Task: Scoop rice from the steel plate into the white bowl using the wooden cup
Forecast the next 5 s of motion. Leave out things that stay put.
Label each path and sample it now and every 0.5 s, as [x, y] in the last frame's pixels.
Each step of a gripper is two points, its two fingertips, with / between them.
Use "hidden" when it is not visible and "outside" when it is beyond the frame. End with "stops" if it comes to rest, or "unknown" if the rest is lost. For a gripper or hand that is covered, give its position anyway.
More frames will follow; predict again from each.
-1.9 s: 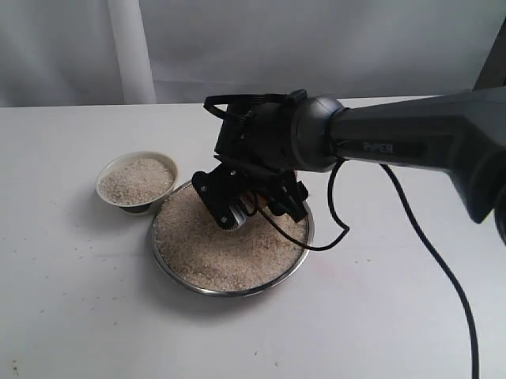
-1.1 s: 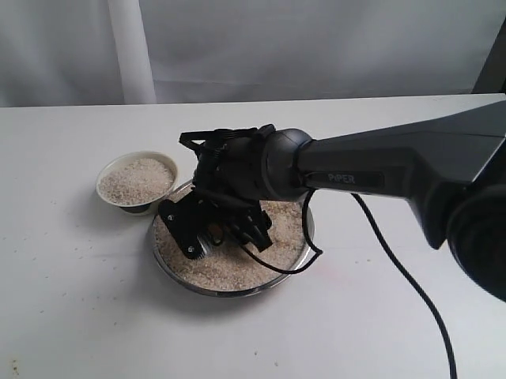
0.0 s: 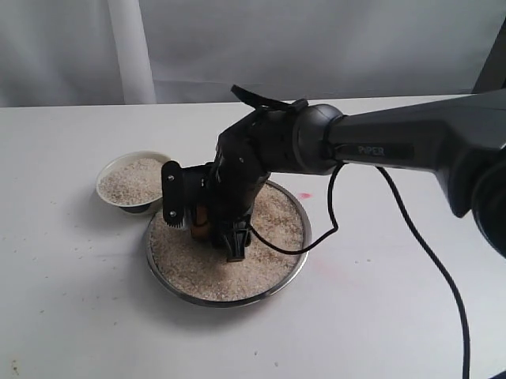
brown wooden cup: [205, 221] [198, 220] [190, 219] [169, 191] [137, 144] [125, 115] [138, 113] [135, 116] [133, 117] stops
robot's right gripper: [222, 242]/[217, 196] [208, 244]/[209, 198] [198, 250]/[202, 203] [182, 216]/[189, 166] [147, 128]/[163, 78] [130, 126]/[140, 77] [151, 139]/[141, 91] [160, 137]/[138, 94] [161, 130]/[132, 92] [159, 123]/[126, 87] [159, 122]/[126, 86]

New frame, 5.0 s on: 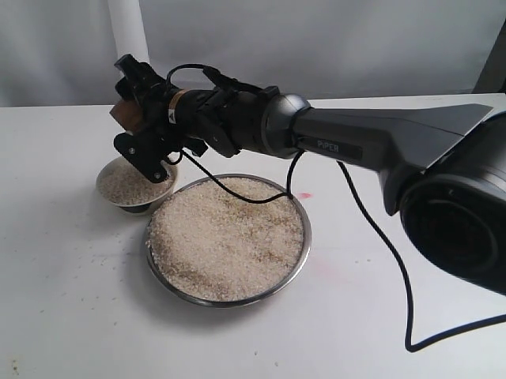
brown wooden cup: [130, 116] [134, 121] hidden hidden [289, 57] [425, 77] [444, 81] [466, 49] [420, 99] [400, 136] [408, 180]
robot's right gripper: [159, 122]/[126, 86] [165, 123]/[128, 92] [154, 128]/[122, 89] [94, 94]/[91, 23] [287, 79]/[329, 4] [392, 124]/[452, 70] [398, 116]/[463, 72] [411, 68]/[484, 43] [368, 115]/[429, 91] [359, 146]/[414, 127] [371, 186]/[423, 172]

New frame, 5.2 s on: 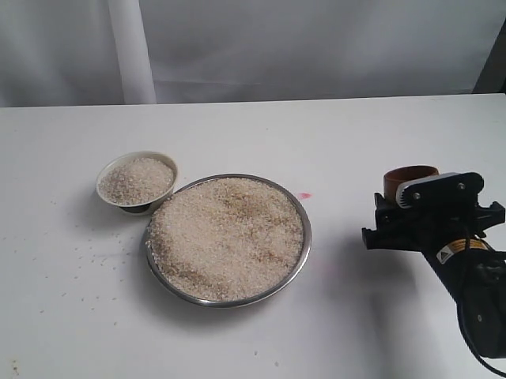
brown wooden cup: [411, 197] [416, 212] [415, 220] [415, 226] [416, 226] [420, 232] [425, 239] stops
robot's right gripper: [377, 199]/[429, 187] [384, 212]/[436, 201] [384, 215]/[435, 204] [383, 226]/[433, 215] [376, 225]/[432, 211] [376, 223]/[436, 208] [385, 193]/[452, 178] [415, 125]/[484, 116] outside outside outside

